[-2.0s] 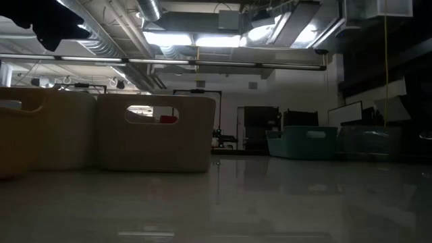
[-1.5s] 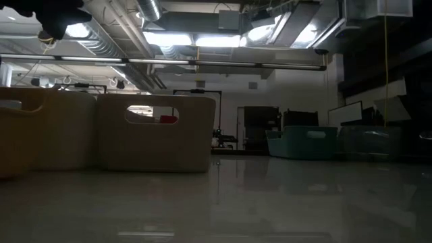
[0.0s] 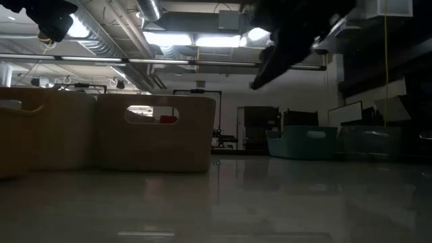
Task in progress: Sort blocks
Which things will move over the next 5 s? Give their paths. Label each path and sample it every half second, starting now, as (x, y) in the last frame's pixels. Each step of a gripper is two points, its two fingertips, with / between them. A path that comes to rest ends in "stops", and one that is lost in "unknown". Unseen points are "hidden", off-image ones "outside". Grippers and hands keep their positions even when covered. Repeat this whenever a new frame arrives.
robot's left gripper: (76, 9)/outside (85, 15)/outside (83, 33)/(75, 20) (81, 30)/(73, 17) (89, 37)/(81, 22) (99, 63)/(93, 51) (103, 66)/(97, 57) stops
robot's right gripper: (261, 75)/(255, 83) (232, 39)/(232, 49) (246, 0)/(250, 16) (273, 13)/(280, 29) (304, 18)/(312, 34) (344, 21)/(352, 36) (392, 34)/(421, 39) outside outside outside outside

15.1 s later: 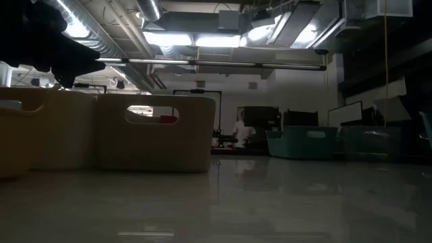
robot's left gripper: (104, 68)/(100, 60) (104, 68)/(100, 59) (104, 68)/(100, 59) (104, 68)/(100, 59) (104, 68)/(100, 60) (104, 68)/(100, 60) (104, 67)/(100, 60) (105, 67)/(100, 59) (105, 44)/(100, 37) (107, 48)/(104, 41) (105, 57)/(102, 52)

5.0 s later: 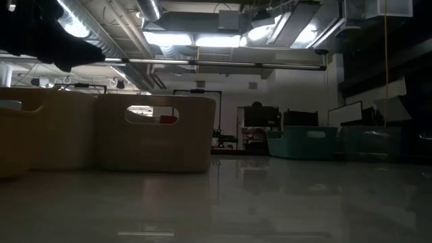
robot's left gripper: (105, 58)/(102, 53) (105, 58)/(102, 53) (104, 66)/(100, 62) (104, 67)/(101, 62) (103, 80)/(101, 74) stops
robot's right gripper: outside (371, 6)/(373, 14) (371, 37)/(374, 46) (385, 65)/(389, 74) (377, 55)/(380, 65) (369, 44)/(372, 51) (367, 46)/(370, 54) (366, 68)/(366, 79) (353, 64)/(349, 75) (344, 76)/(336, 87) (333, 73)/(328, 80)

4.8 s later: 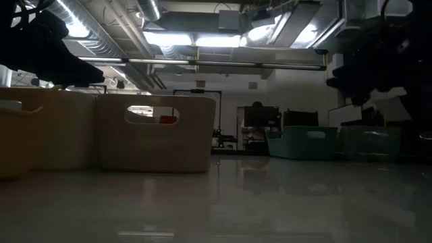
robot's right gripper: (336, 71)/(330, 80) (339, 79)/(333, 86) (341, 64)/(335, 71) (342, 60)/(336, 68) stops

